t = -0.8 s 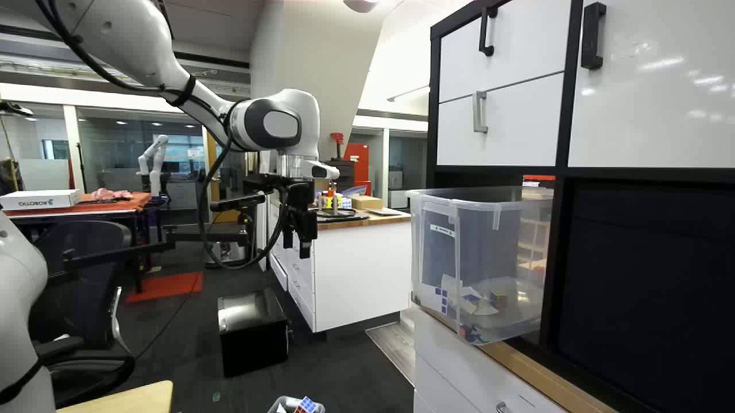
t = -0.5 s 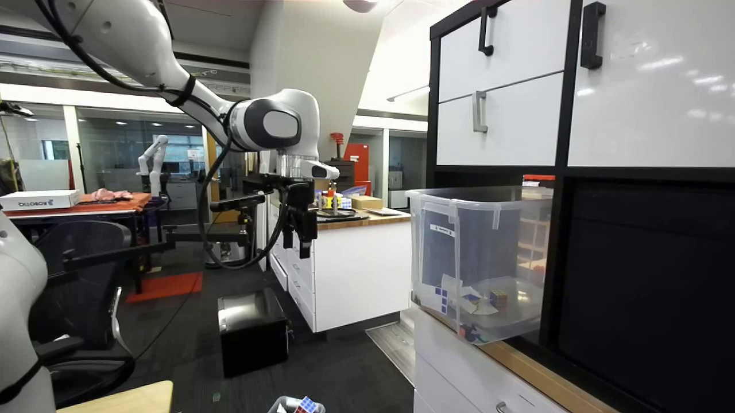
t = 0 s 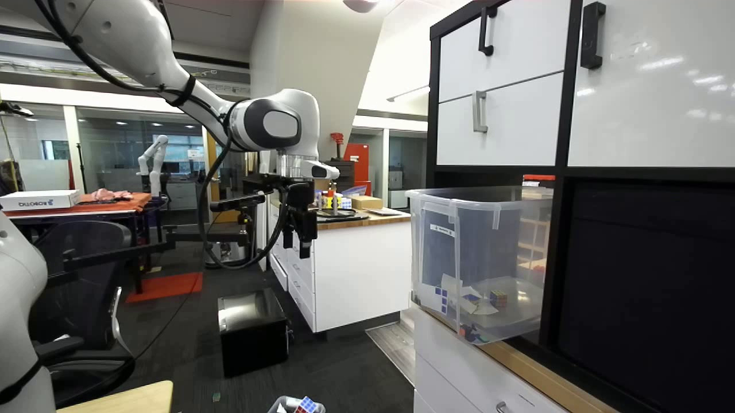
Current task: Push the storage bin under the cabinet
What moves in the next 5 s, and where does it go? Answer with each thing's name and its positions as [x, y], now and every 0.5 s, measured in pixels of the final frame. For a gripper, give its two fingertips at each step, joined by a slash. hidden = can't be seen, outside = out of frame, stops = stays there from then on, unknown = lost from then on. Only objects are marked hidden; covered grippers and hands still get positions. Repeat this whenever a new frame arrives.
clear plastic storage bin: [482, 260] [482, 260] [482, 260] [482, 260] [482, 260] [486, 260] [493, 258] [501, 257] stops
gripper: [305, 257]/[290, 248] [329, 248]/[312, 240] [378, 239]/[358, 233] [416, 248]/[395, 241] [437, 250]/[416, 242] [453, 246]/[431, 239] [464, 245]/[442, 238] [476, 243]/[454, 235] [475, 240]/[453, 232] [441, 229]/[421, 220] [409, 223]/[391, 215]

